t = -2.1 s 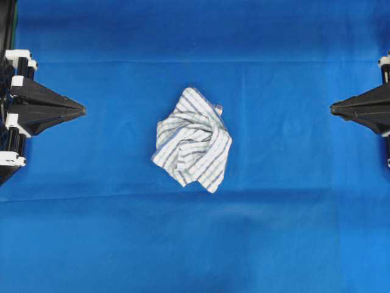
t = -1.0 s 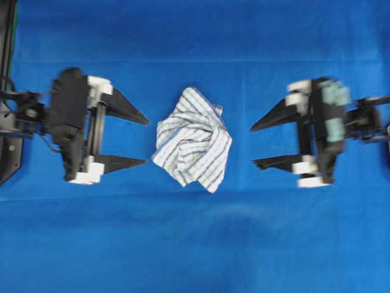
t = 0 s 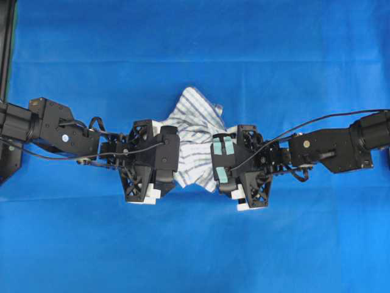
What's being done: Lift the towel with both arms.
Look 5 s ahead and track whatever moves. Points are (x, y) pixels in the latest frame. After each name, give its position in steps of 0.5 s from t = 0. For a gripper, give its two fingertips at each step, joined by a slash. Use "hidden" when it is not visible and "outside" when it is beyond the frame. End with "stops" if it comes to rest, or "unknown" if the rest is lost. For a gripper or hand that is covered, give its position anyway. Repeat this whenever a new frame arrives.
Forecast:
white towel with blue stripes: (193, 140) (194, 138) (193, 133) (189, 120) (200, 114) (229, 145) (232, 148) (232, 148) (232, 147) (232, 147) (225, 137)
robot's left gripper: (180, 154)/(176, 190) (175, 162)/(175, 166) (175, 145)/(175, 149) (158, 106)/(157, 112) (157, 89)/(157, 97) (159, 58)/(157, 119) (167, 85)/(164, 140) (193, 129)/(189, 173) (199, 146)/(196, 183) (199, 150)/(196, 180) (187, 163)/(186, 167)
robot's right gripper: (219, 194)/(215, 159) (215, 175)/(214, 163) (217, 154)/(216, 140) (239, 111)/(239, 93) (249, 100)/(249, 80) (248, 122)/(247, 60) (249, 135)/(247, 80) (246, 179)/(244, 136) (239, 191)/(239, 154) (239, 188)/(238, 157) (240, 175)/(240, 163)

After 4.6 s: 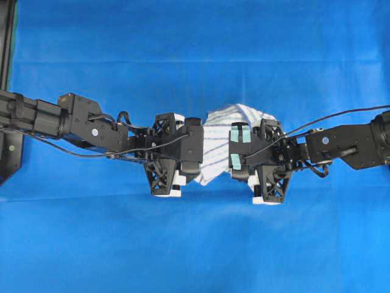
white towel with blue stripes: (232, 146) (224, 135) (216, 124) (210, 111) (205, 98) (198, 120) (202, 128) stops
robot's left gripper: (196, 154)/(194, 177) (185, 161)/(185, 165) (181, 131)/(181, 136) (155, 98)/(155, 105) (152, 85)/(152, 92) (154, 61)/(150, 115) (157, 83)/(150, 137) (171, 131)/(164, 174) (179, 157)/(171, 195) (181, 161)/(173, 198) (175, 174)/(173, 184)
robot's right gripper: (239, 184)/(238, 159) (238, 175)/(238, 162) (231, 140)/(231, 126) (240, 97)/(241, 78) (242, 87)/(243, 66) (237, 107)/(241, 50) (239, 118)/(242, 56) (241, 163)/(240, 116) (235, 183)/(233, 144) (233, 187)/(231, 149) (230, 165)/(230, 152)

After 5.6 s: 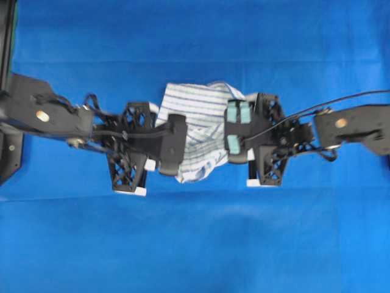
white towel with blue stripes: (202, 128) (200, 113) (196, 93) (195, 93) (202, 103) (214, 123) (214, 123) (214, 123) (215, 123) (216, 121) (211, 118)
robot's left gripper: (169, 159)/(168, 162) (156, 117)/(156, 121) (136, 83)/(136, 88) (134, 78)/(133, 82) (129, 45)/(124, 110) (138, 67)/(132, 125) (162, 106)/(158, 150) (175, 130)/(171, 167) (181, 137)/(178, 171) (173, 150)/(173, 155) (169, 140)/(168, 145)
robot's right gripper: (229, 153)/(229, 140) (236, 106)/(237, 89) (237, 72)/(239, 50) (240, 73)/(242, 51) (237, 94)/(242, 29) (239, 109)/(243, 46) (240, 150)/(241, 102) (233, 173)/(231, 133) (227, 178)/(225, 142) (227, 160)/(226, 148) (221, 145)/(221, 131)

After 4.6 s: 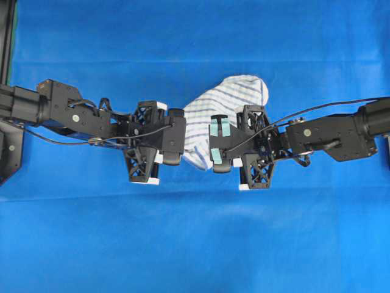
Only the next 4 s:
white towel with blue stripes: (216, 121) (210, 117) (202, 115) (197, 94) (195, 83) (186, 121) (183, 133) stops
robot's left gripper: (171, 150)/(170, 155) (167, 134)/(167, 139) (151, 102)/(150, 109) (136, 73)/(135, 82) (135, 71)/(135, 80) (133, 37)/(127, 108) (144, 70)/(139, 129) (154, 106)/(149, 155) (163, 125)/(159, 167)
robot's right gripper: (226, 160)/(226, 148) (219, 136)/(219, 122) (224, 96)/(225, 77) (236, 68)/(238, 44) (236, 71)/(238, 47) (234, 94)/(240, 23) (236, 115)/(239, 53) (234, 149)/(235, 100) (227, 165)/(226, 124)

